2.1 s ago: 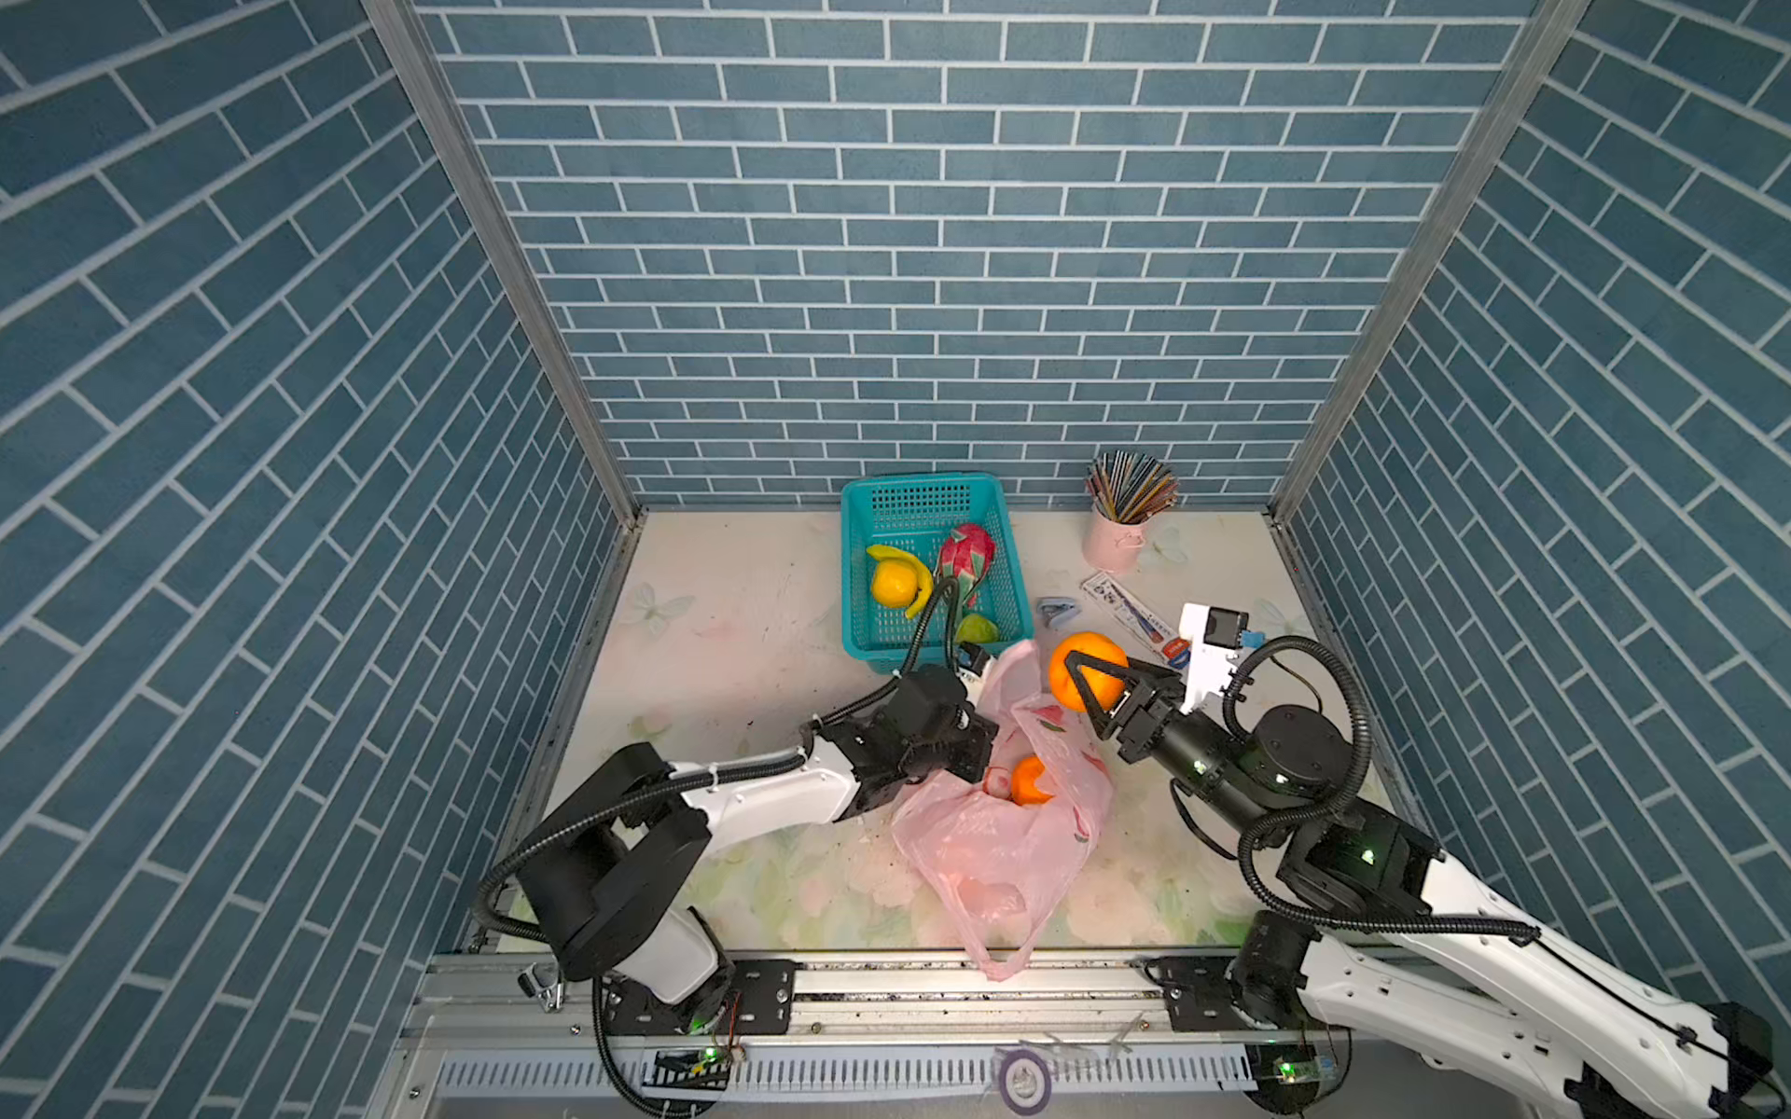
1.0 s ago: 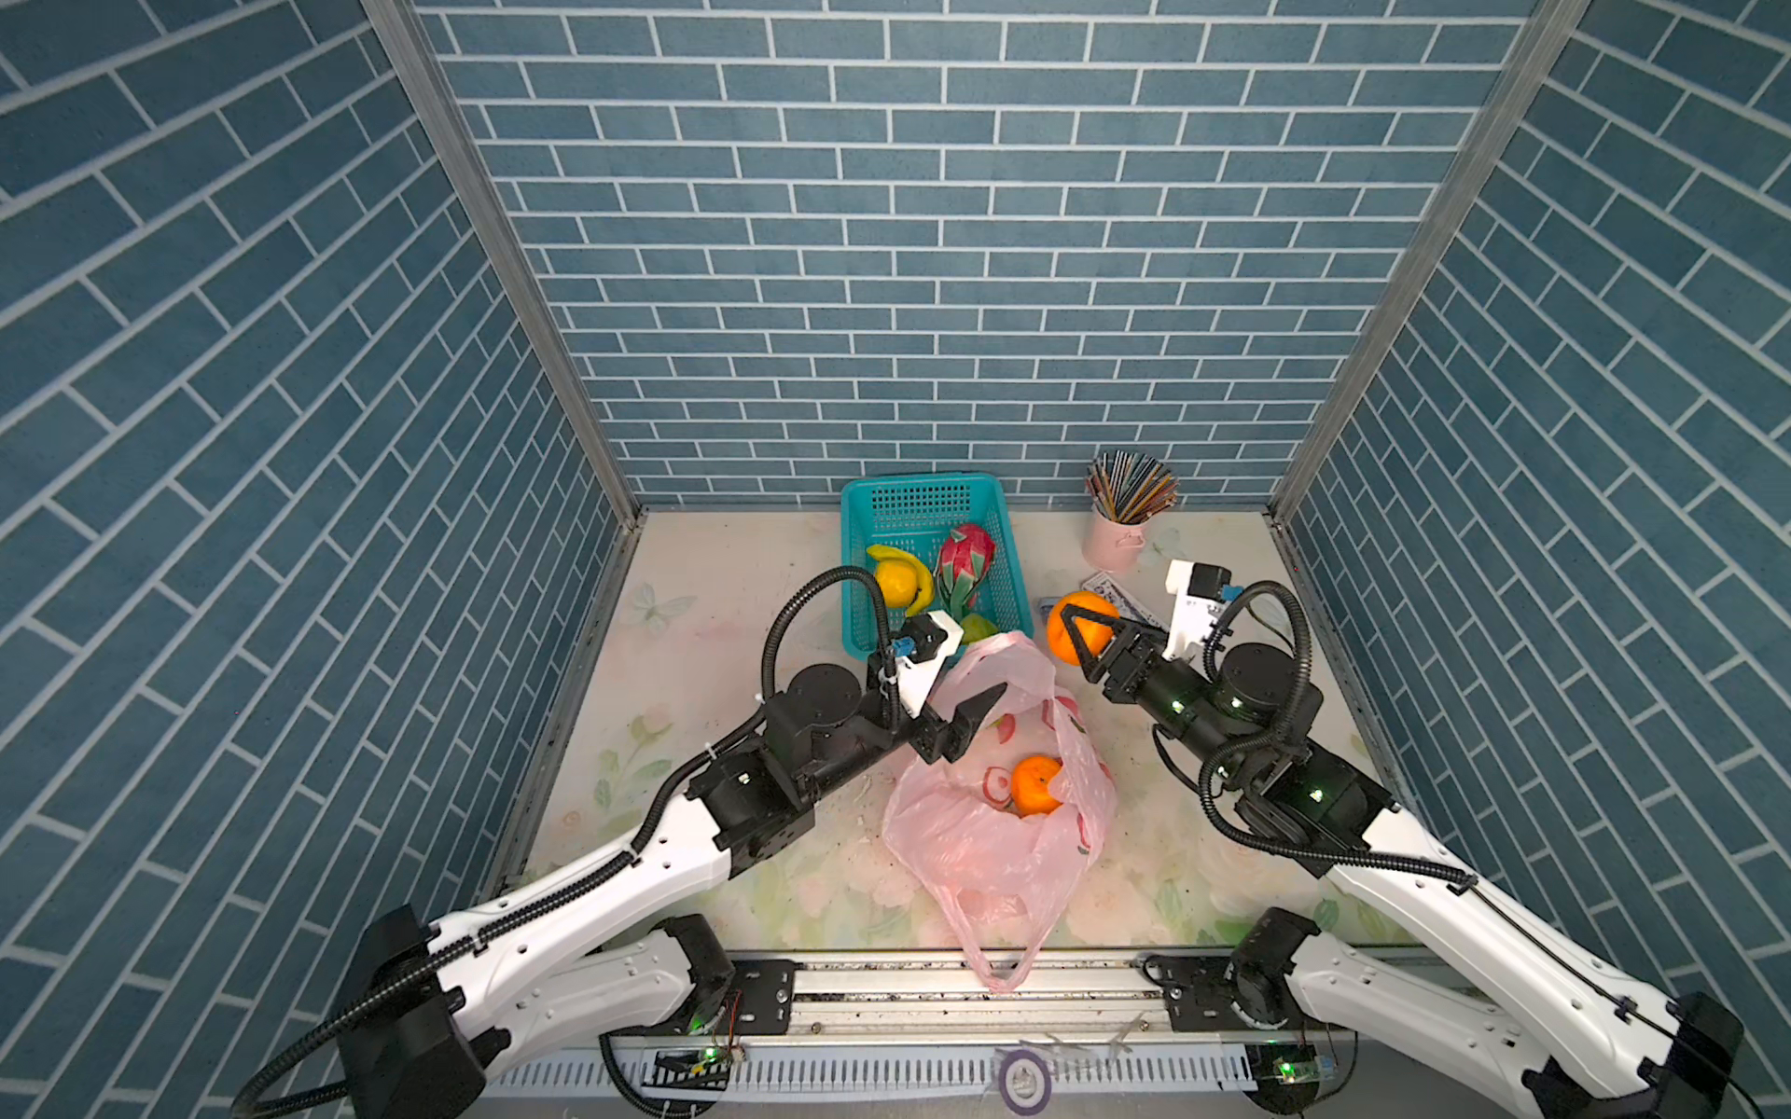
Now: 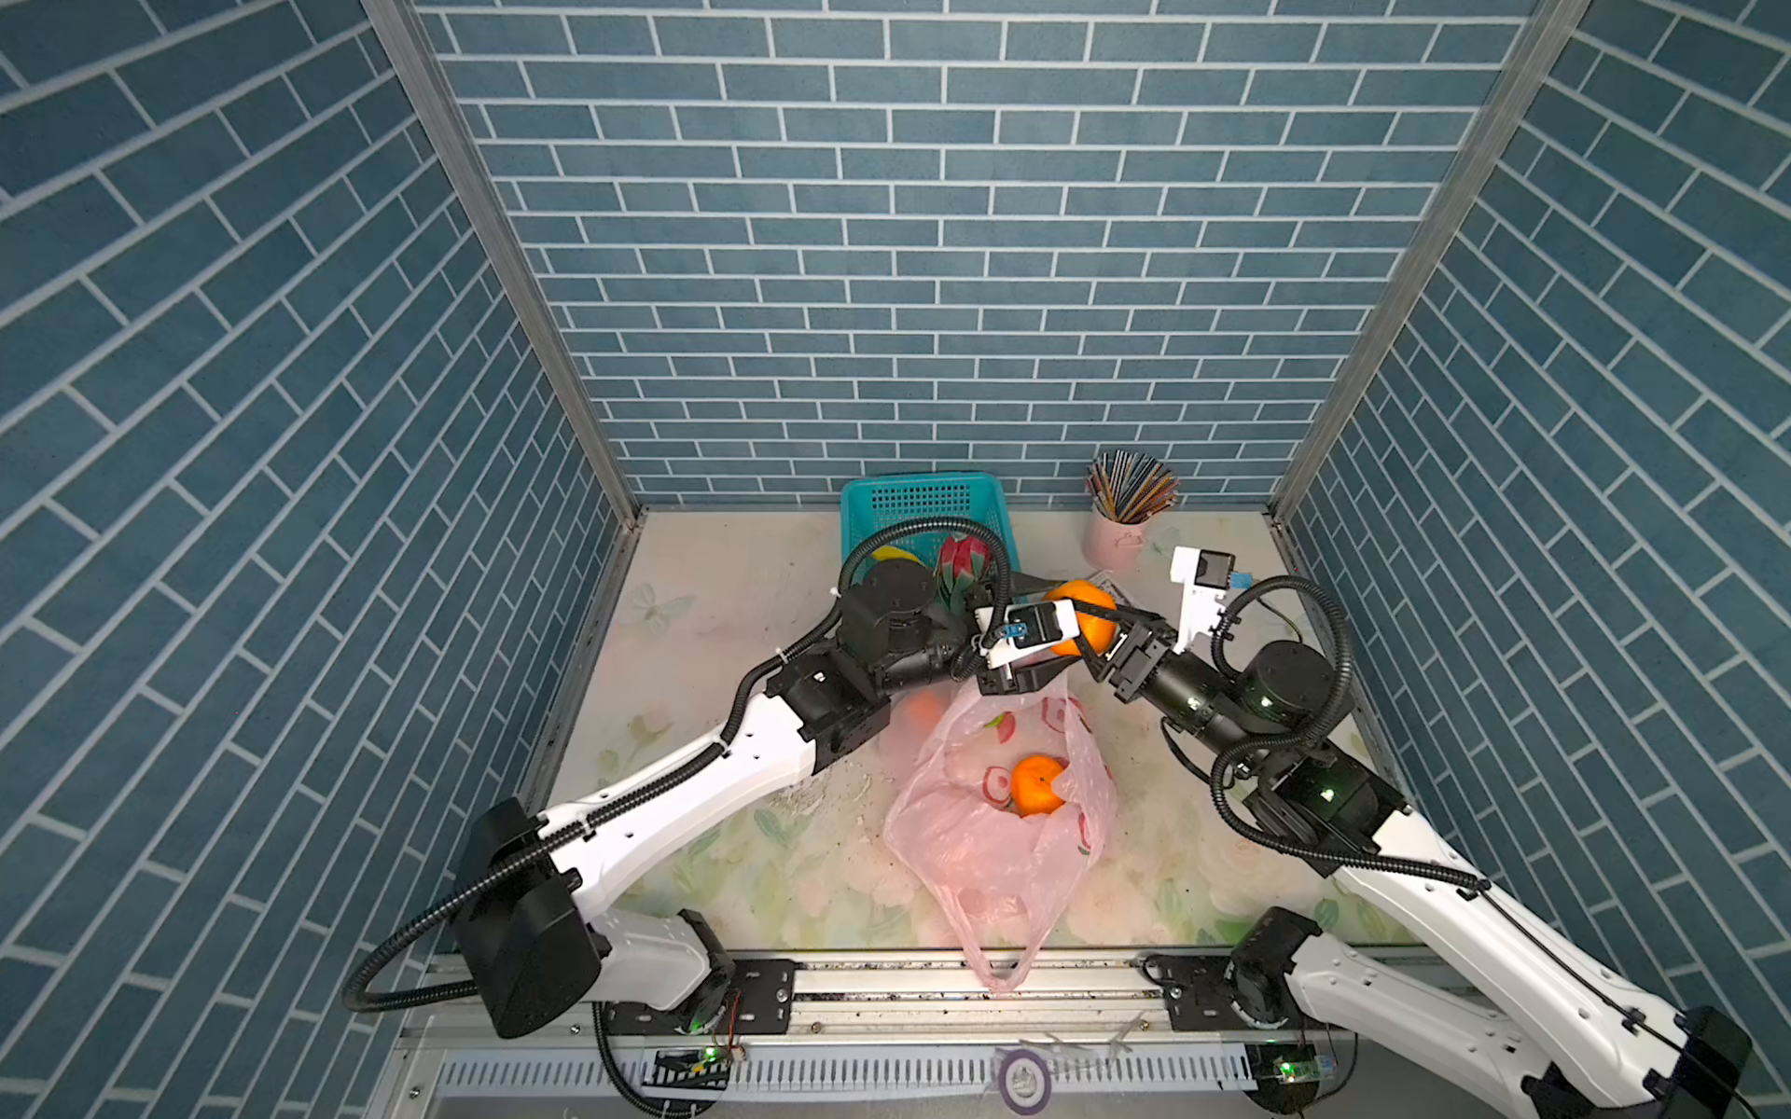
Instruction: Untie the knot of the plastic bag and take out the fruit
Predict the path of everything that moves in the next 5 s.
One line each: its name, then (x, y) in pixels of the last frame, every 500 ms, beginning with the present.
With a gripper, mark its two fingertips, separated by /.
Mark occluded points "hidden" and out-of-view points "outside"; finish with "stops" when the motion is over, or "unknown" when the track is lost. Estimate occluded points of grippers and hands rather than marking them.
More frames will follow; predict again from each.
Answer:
orange: (1080, 618) (1026, 565) (973, 511) (945, 501) (934, 551) hidden hidden hidden (926, 627) stops
robot's left gripper: (1068, 586)/(1084, 649) (1048, 561)/(1071, 616) (949, 477)/(992, 507) (915, 487)/(958, 506) (911, 554)/(948, 567) (912, 605)/(947, 618) (906, 612)/(948, 630) (902, 560)/(950, 581) (900, 561)/(947, 596) (929, 661)/(972, 713) (951, 700)/(971, 720)
robot's right gripper: (1060, 604)/(1077, 603) (1064, 604)/(1090, 600) (1096, 607)/(1121, 602) (1079, 608)/(1106, 605) (1055, 603)/(1085, 605) (1038, 603)/(1067, 609) (1039, 601)/(1068, 608) (1055, 602)/(1081, 608) (1068, 661)/(1090, 661) (1033, 762)/(1057, 758) (971, 783)/(1000, 778)

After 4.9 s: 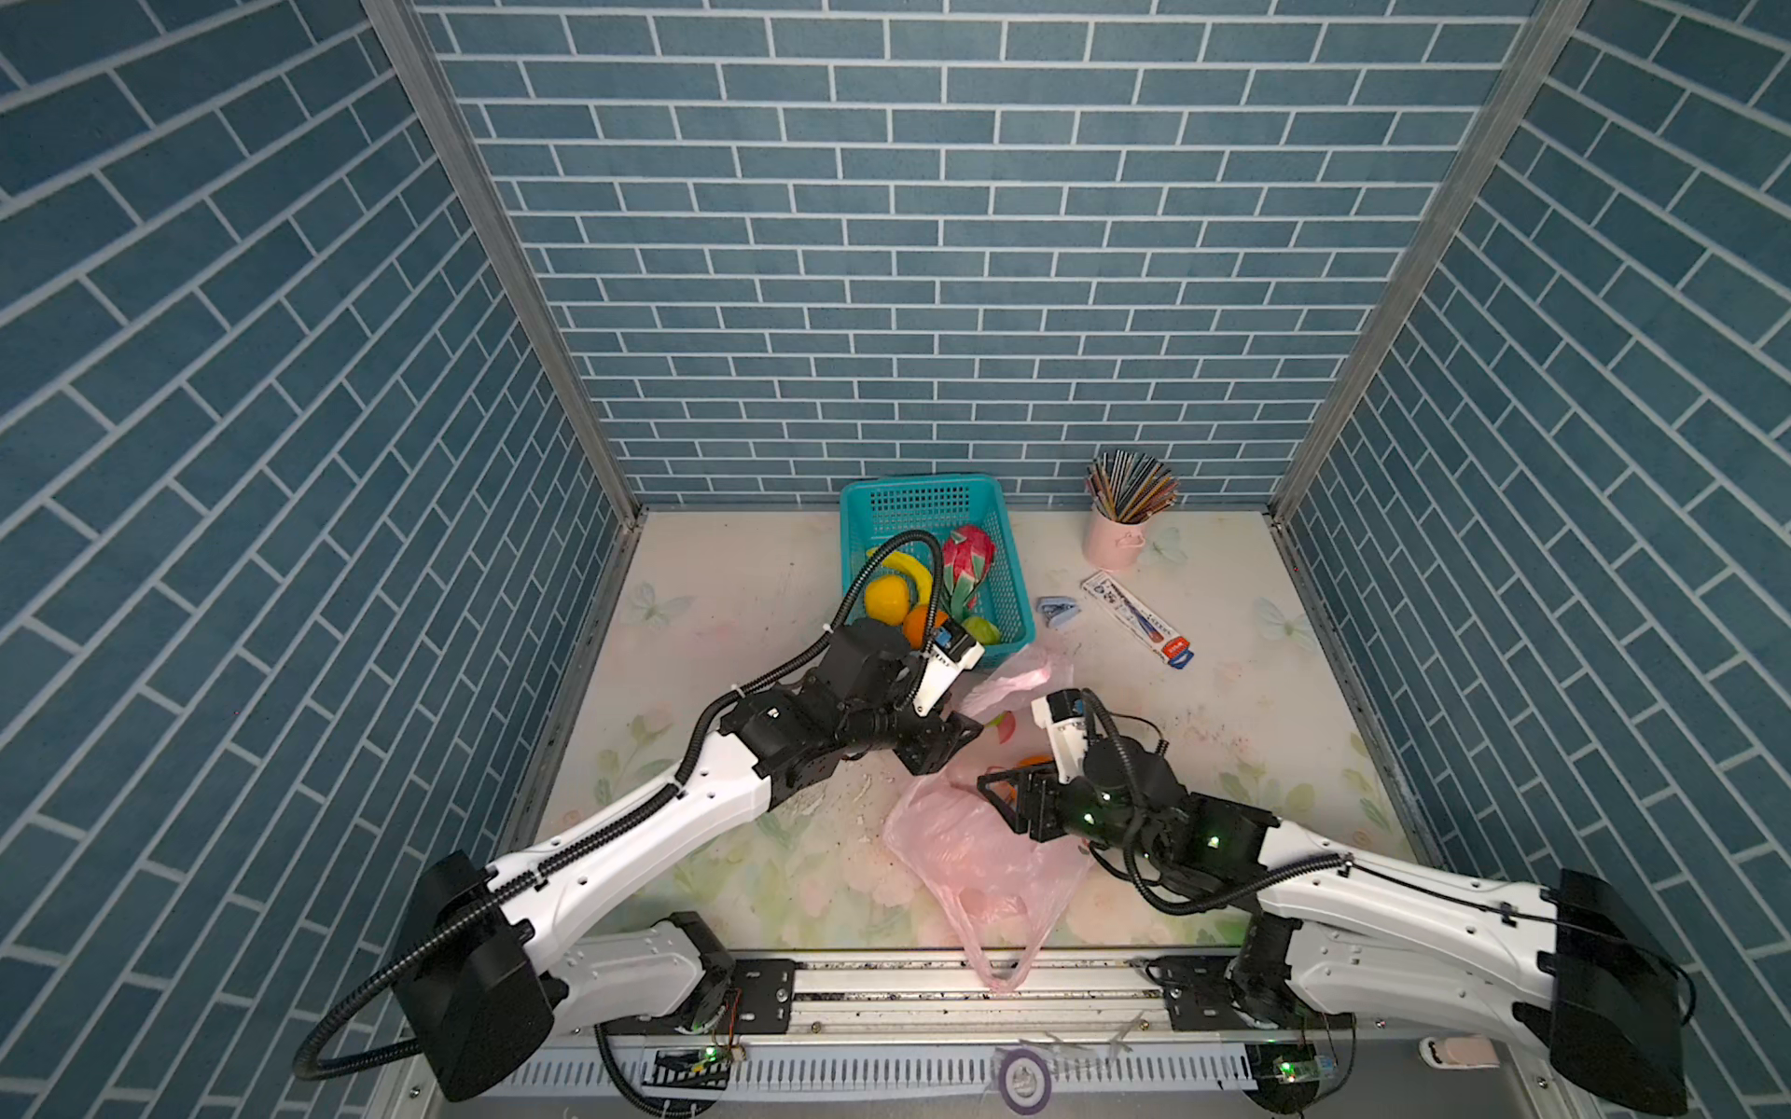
orange: hidden (937, 727) (940, 722) (939, 717) (937, 713) (939, 717) (939, 730) (944, 743) (982, 734) (1042, 692) (1101, 630)
robot's left gripper: (952, 699)/(980, 730) (950, 688)/(951, 689) (942, 665)/(943, 666) (917, 664)/(919, 665) (913, 662)/(915, 663) (911, 666)/(913, 667) (914, 658)/(916, 658) (918, 653)/(919, 654) (921, 657)/(922, 657) (945, 666)/(946, 667) (973, 693)/(999, 717)
robot's right gripper: (979, 782)/(1007, 777) (943, 759)/(975, 755) (936, 737)/(971, 739) (917, 696)/(955, 717) (907, 699)/(944, 721) (916, 702)/(942, 718) (911, 719)/(939, 729) (934, 750)/(967, 751) (966, 743)/(999, 736) (1031, 691)/(1067, 683) (1106, 630)/(1142, 632)

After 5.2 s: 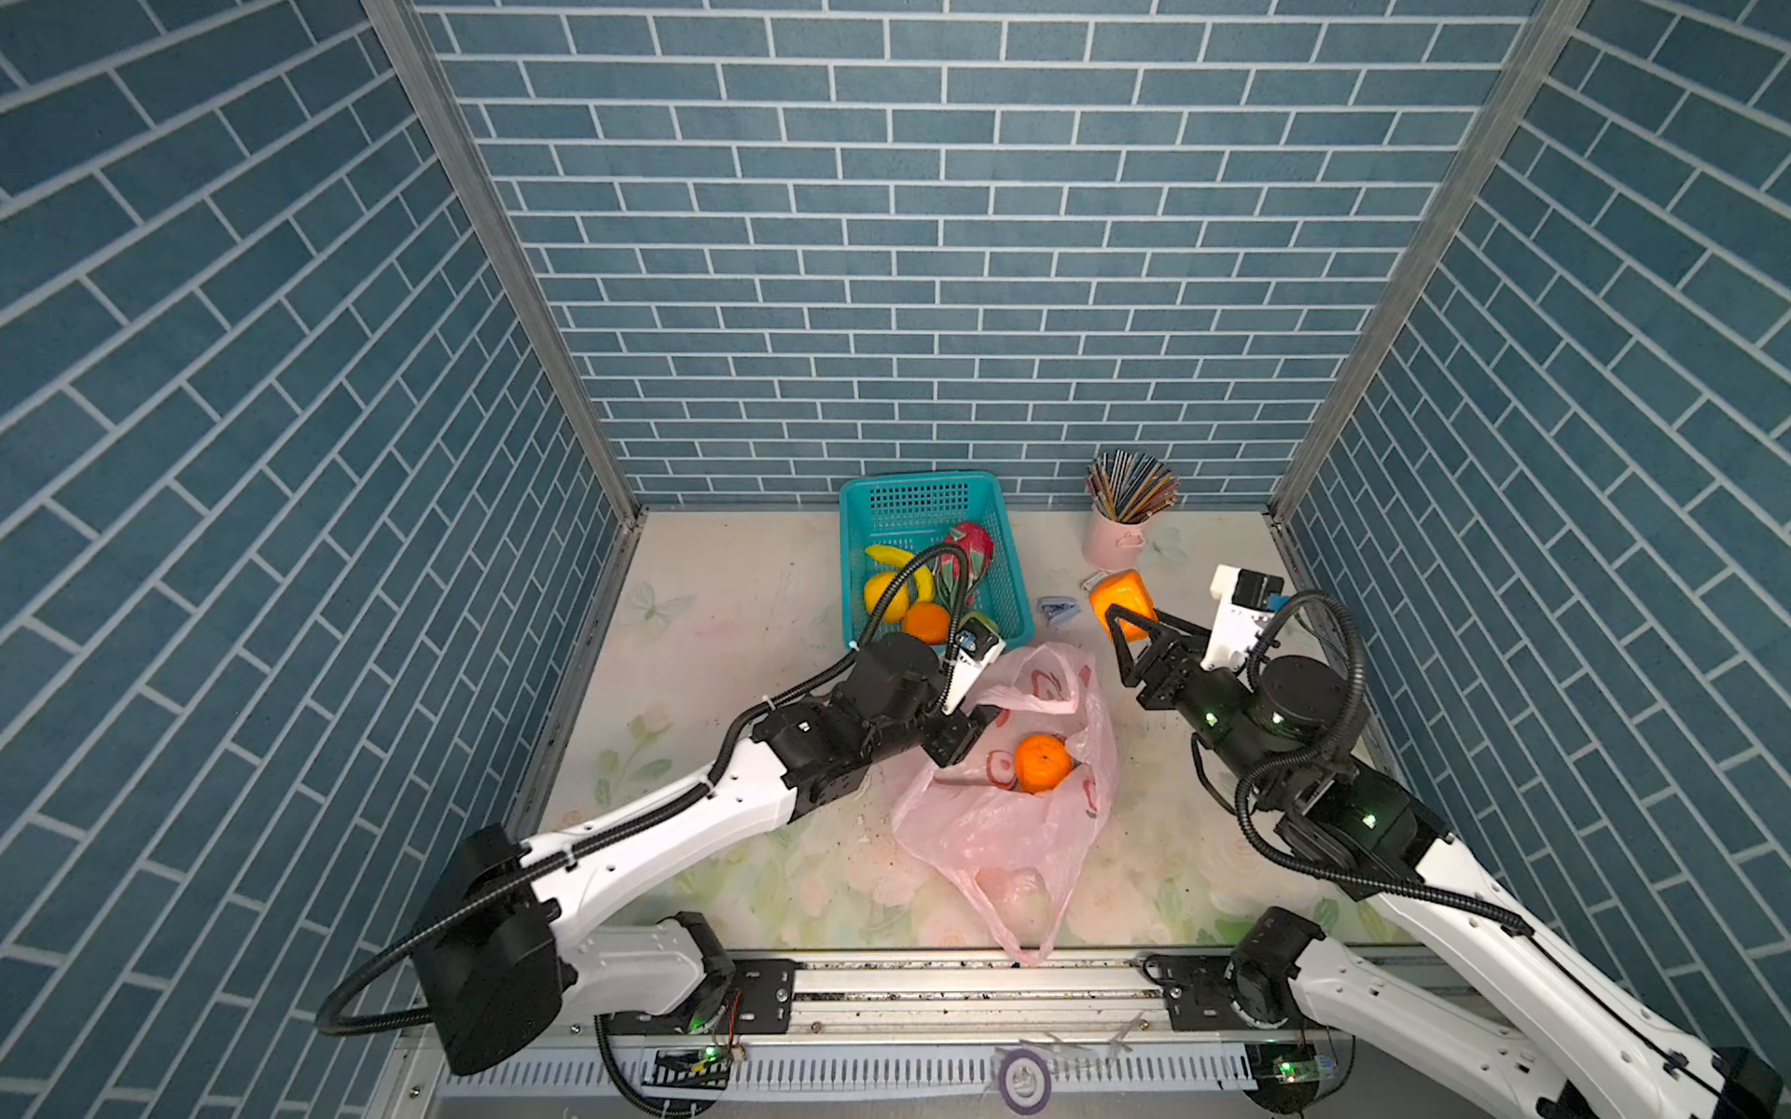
orange: (1122, 604) (1072, 601) (1054, 590) (1043, 569) (1009, 531) (977, 500) (964, 517) (972, 543) (979, 569) (985, 590) (985, 590)
robot's left gripper: (966, 675)/(999, 711) (975, 599)/(1004, 656) (1012, 556)/(1040, 633) (1038, 549)/(1061, 604) (1007, 518)/(1036, 565) (943, 490)/(980, 520) (936, 523)/(973, 539) (948, 588)/(981, 600) (957, 591)/(992, 603) (942, 592)/(987, 607) (930, 531)/(980, 558)
robot's right gripper: (1110, 610)/(1144, 613) (1063, 604)/(1092, 603) (1050, 592)/(1070, 590) (1051, 584)/(1064, 585) (1058, 584)/(1077, 586) (1069, 589)/(1092, 595) (1058, 596)/(1085, 605) (1059, 605)/(1089, 614) (1065, 608)/(1094, 617) (1067, 608)/(1097, 617) (1093, 615)/(1123, 625)

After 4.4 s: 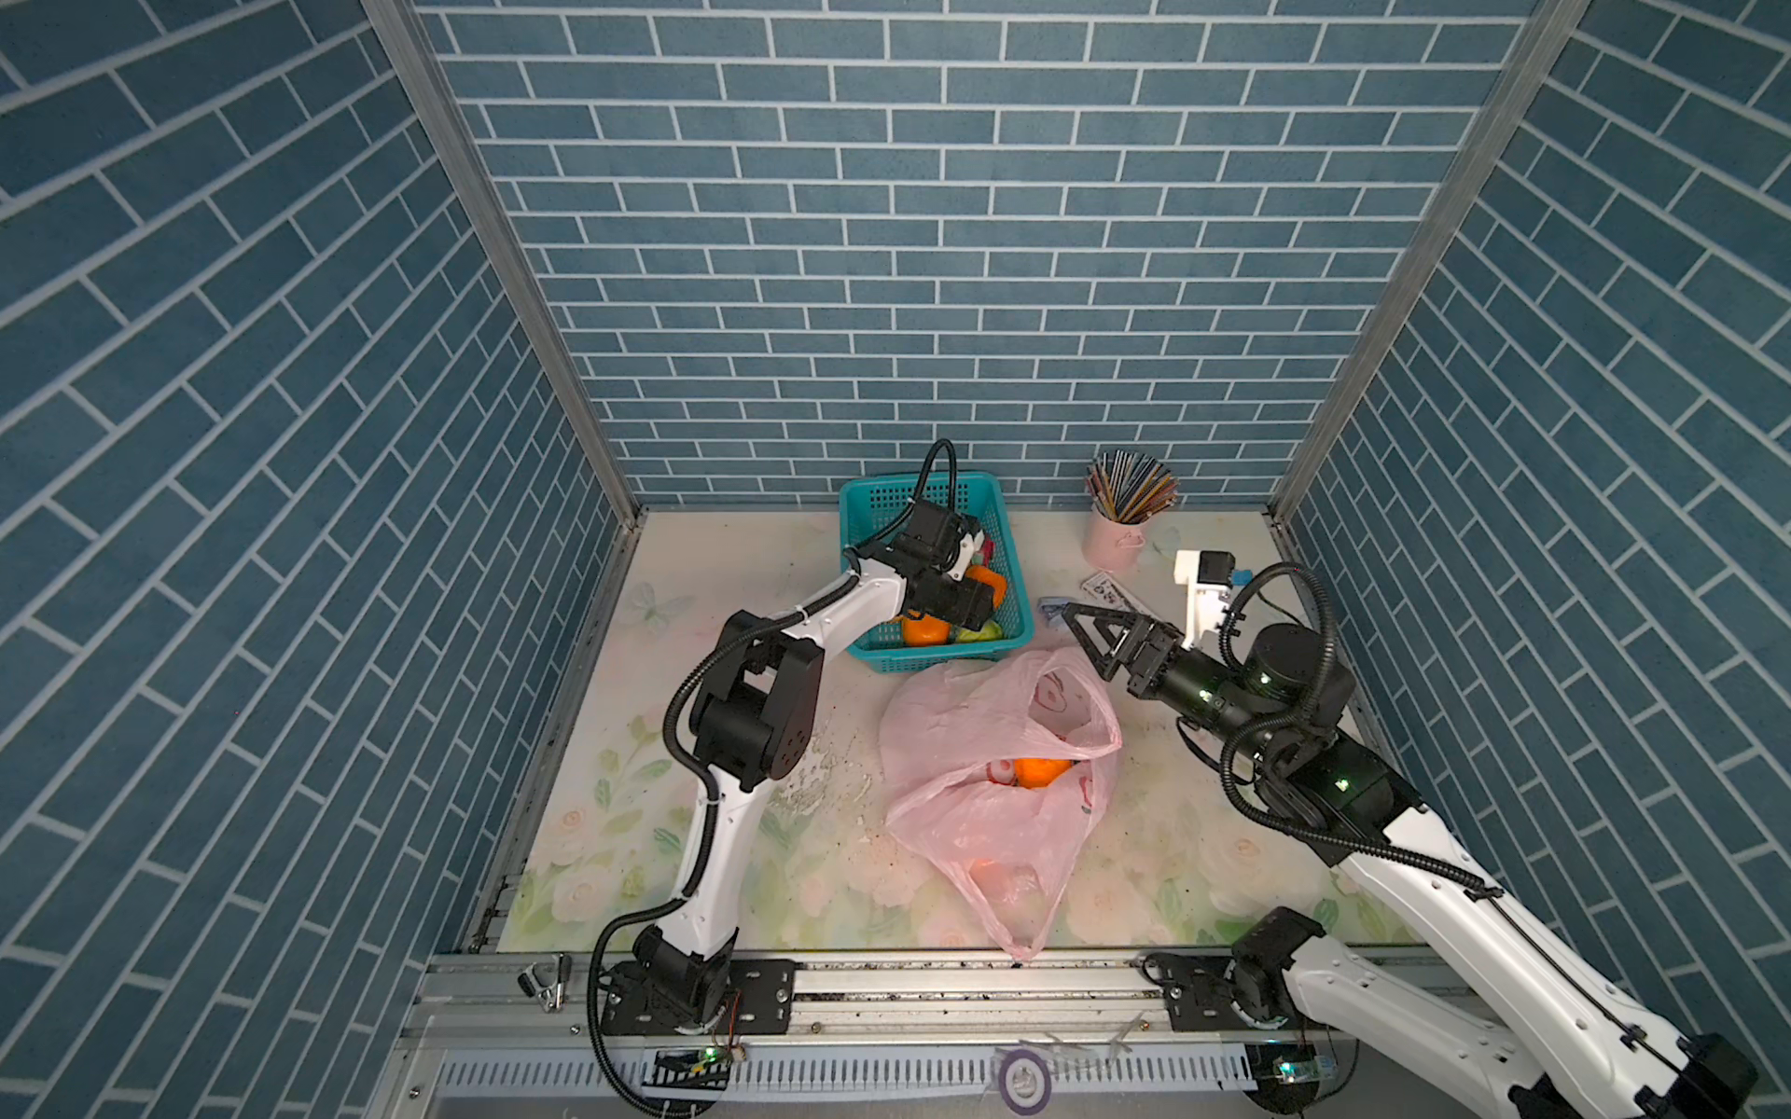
robot's left gripper: (945, 596)/(990, 611) (934, 535)/(985, 557) (963, 613)/(1001, 669) (999, 703)/(1028, 767) (1000, 682)/(1018, 705) (981, 652)/(996, 664) (964, 636)/(979, 644) (957, 637)/(972, 645) (955, 640)/(970, 648) stops
robot's right gripper: (1067, 608)/(1097, 617) (1083, 610)/(1112, 620) (1136, 661)/(1170, 680) (1134, 703)/(1168, 727) (1103, 717)/(1129, 731) (1006, 745)/(1038, 743) (950, 719)/(992, 720) (947, 690)/(995, 704) (962, 669)/(1010, 688) stops

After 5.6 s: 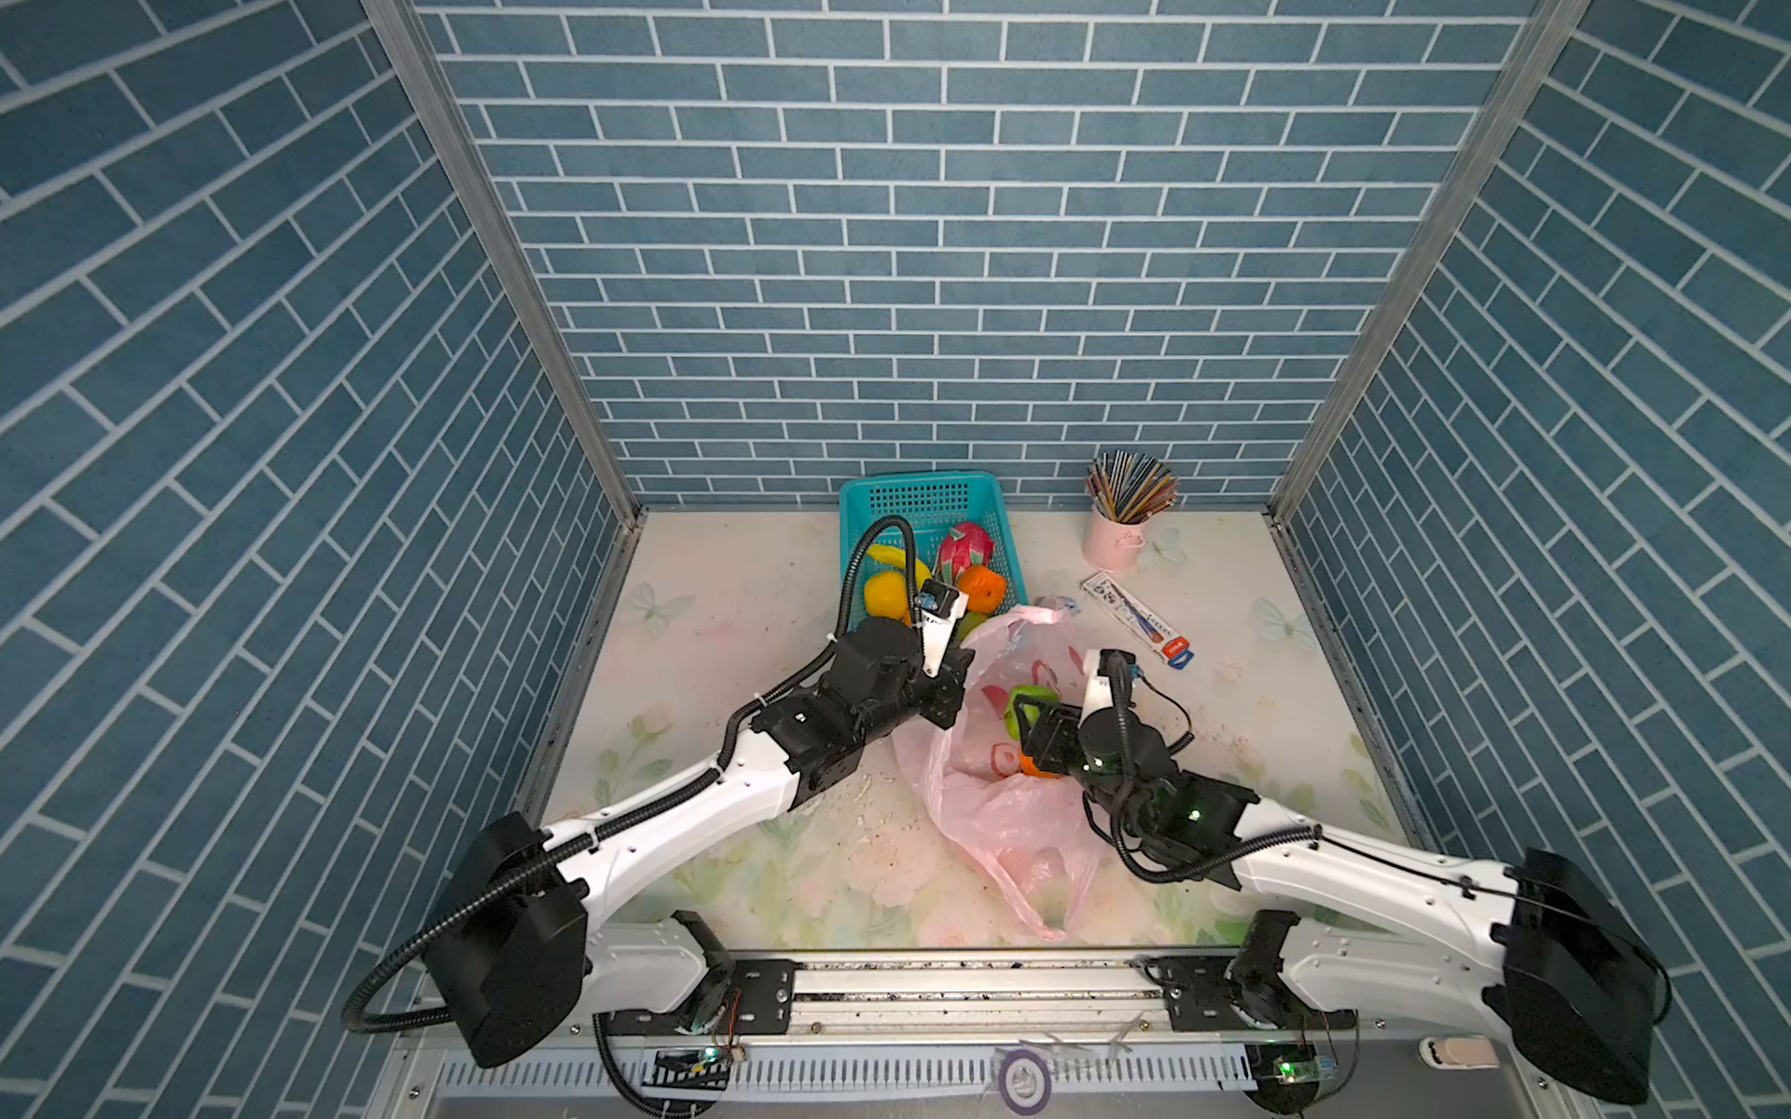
green apple: (1033, 716) (1089, 646) (1145, 576) (1108, 551) (1068, 537) (1043, 521) (1021, 504) (977, 495) (929, 509) hidden hidden
robot's left gripper: (966, 650)/(973, 654) (975, 640)/(1005, 662) (962, 601)/(1001, 640) (978, 535)/(1027, 612) (1024, 506)/(1062, 590) (1046, 505)/(1075, 569) (1009, 470)/(1049, 522) (957, 471)/(1000, 500) (908, 500)/(947, 513) (906, 516)/(940, 522) (905, 542)/(940, 546)
robot's right gripper: (1018, 701)/(1053, 708) (1099, 661)/(1135, 674) (1135, 557)/(1171, 572) (1090, 512)/(1122, 516) (1063, 519)/(1086, 514) (1040, 534)/(1061, 525) (1051, 552)/(1086, 538) (1056, 553)/(1093, 542) (1038, 561)/(1078, 553) (1028, 562)/(1070, 555) (1017, 561)/(1062, 553)

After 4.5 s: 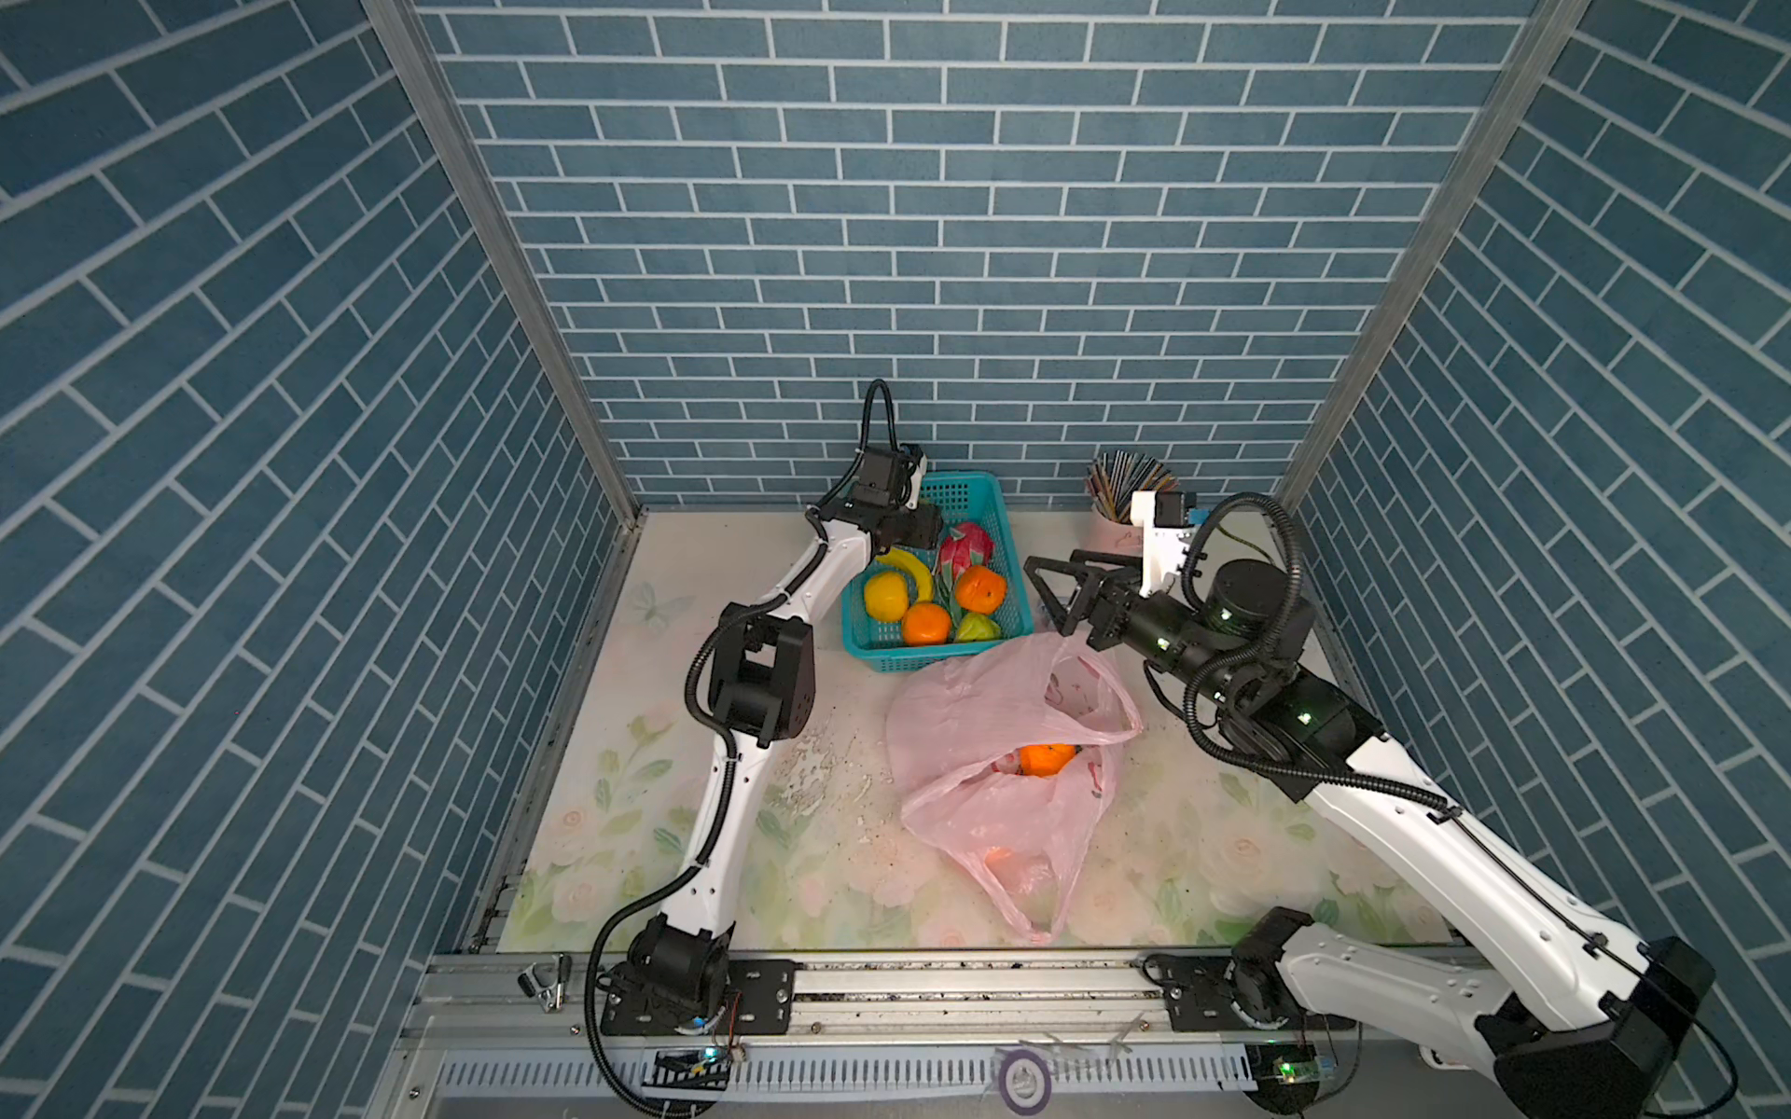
orange: (1047, 753) (1047, 753) (1047, 753) (1047, 753) (1046, 753) (1042, 753) (1041, 753) (1047, 753) (1037, 769) (1023, 795) (1026, 787)
robot's left gripper: (906, 516)/(940, 522) (905, 542)/(940, 546) (902, 503)/(949, 509) (903, 469)/(954, 482) (936, 584)/(987, 627) (961, 712)/(1003, 770) (952, 724)/(976, 746) (963, 661)/(965, 662) (962, 632)/(964, 633) (978, 600)/(1009, 616) (919, 641)/(970, 666)
robot's right gripper: (1028, 562)/(1070, 555) (1017, 561)/(1062, 553) (1023, 562)/(1066, 554) (1071, 591)/(1112, 583) (1107, 674)/(1152, 676) (1096, 735)/(1134, 739) (1057, 726)/(1092, 725) (1089, 731)/(1115, 727) (1006, 804)/(1027, 799) (933, 859)/(956, 845) (964, 793)/(999, 780)

